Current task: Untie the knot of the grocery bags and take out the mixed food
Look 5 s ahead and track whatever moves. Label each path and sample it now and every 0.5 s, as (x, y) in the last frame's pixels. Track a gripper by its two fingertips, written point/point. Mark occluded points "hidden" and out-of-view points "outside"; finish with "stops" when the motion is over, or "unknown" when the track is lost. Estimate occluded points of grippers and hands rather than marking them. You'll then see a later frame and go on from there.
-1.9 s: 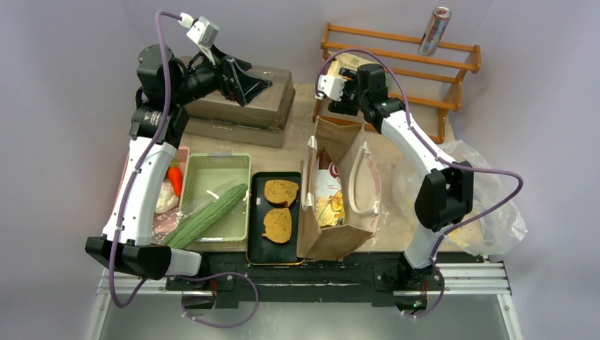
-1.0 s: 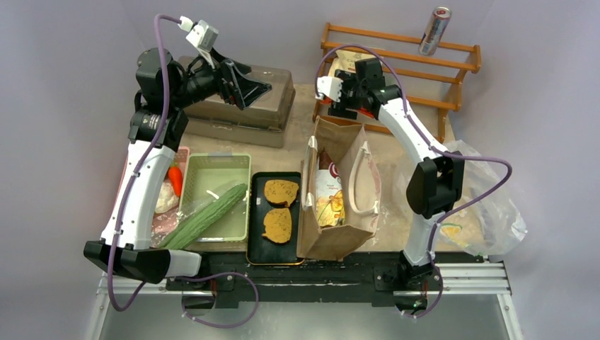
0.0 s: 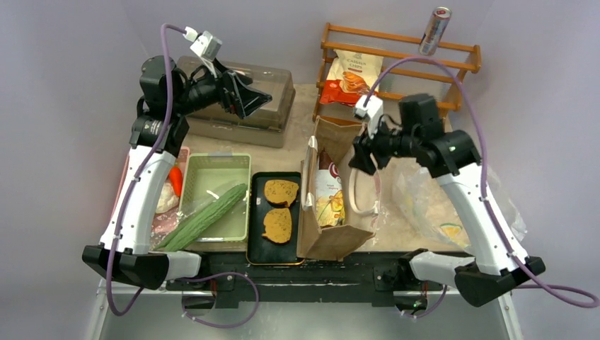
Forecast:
white, yellow and brown chips bag: (329, 192) (329, 192) (330, 192) (329, 186) (334, 172) (331, 160) (327, 152) (318, 144) (301, 96) (290, 73) (287, 79)
robot's left gripper: (252, 80)/(270, 95) (252, 88)/(269, 101) (251, 90)/(268, 104) (251, 91)/(269, 105) (256, 94)/(271, 109) (280, 101)/(285, 131) (312, 95)/(308, 136) (313, 117)/(313, 117) (275, 50)/(275, 50) (265, 20)/(265, 20) (264, 26)/(264, 26)
robot's right gripper: (349, 163)/(356, 152) (333, 182)/(342, 177) (318, 183)/(339, 175) (328, 177)/(328, 177) (340, 151)/(340, 151) (344, 133)/(344, 133) (327, 126)/(327, 126) (323, 128)/(323, 128) (331, 116)/(359, 81) (329, 137)/(355, 104) (306, 137)/(327, 100)

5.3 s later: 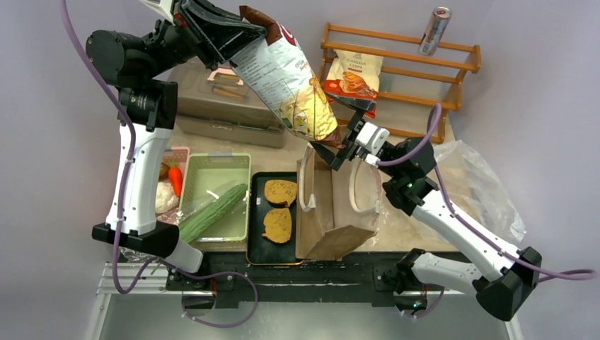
white, yellow and brown chips bag: (286, 81) (285, 85) (307, 78) (353, 70) (382, 82) (392, 83) (403, 78) (405, 75) (412, 74) (415, 74) (417, 75)
robot's left gripper: (265, 26)/(265, 26) (270, 26)/(270, 26) (261, 22)/(271, 43) (252, 41)/(265, 61) (251, 44)/(264, 63) (250, 47)/(264, 66) (249, 51)/(263, 70) (250, 57)/(263, 75) (251, 61)/(264, 80) (251, 66)/(265, 83) (252, 75)/(266, 92)
robot's right gripper: (301, 135)/(321, 98) (298, 121)/(301, 115) (320, 117)/(323, 113) (375, 106)/(378, 102) (396, 109)/(398, 105) (408, 107)/(410, 104) (415, 97)/(417, 93) (412, 87)/(413, 83) (411, 89)/(415, 77) (407, 103)/(417, 77) (396, 110)/(409, 84)

